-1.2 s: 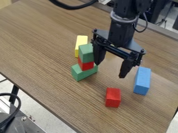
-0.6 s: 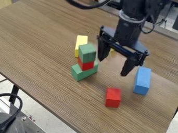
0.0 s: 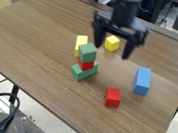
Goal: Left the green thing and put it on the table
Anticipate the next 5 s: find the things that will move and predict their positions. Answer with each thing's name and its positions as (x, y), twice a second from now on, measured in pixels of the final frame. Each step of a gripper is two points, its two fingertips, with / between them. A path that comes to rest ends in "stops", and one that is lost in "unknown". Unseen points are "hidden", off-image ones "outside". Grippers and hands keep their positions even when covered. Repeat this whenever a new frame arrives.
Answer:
green cube: (87, 53) (87, 53) (87, 53) (87, 52) (88, 51) (97, 53) (113, 55) (119, 67) (114, 75) stops
black robot gripper: (97, 47)/(124, 59) (78, 40)/(106, 39) (83, 50)/(109, 46) (81, 52)/(104, 49) (80, 53)/(99, 51) (88, 54)/(106, 54) (104, 55)/(122, 58) (110, 65)/(128, 71) (104, 72)/(124, 77) (106, 60)/(131, 68) (102, 58)/(127, 67)

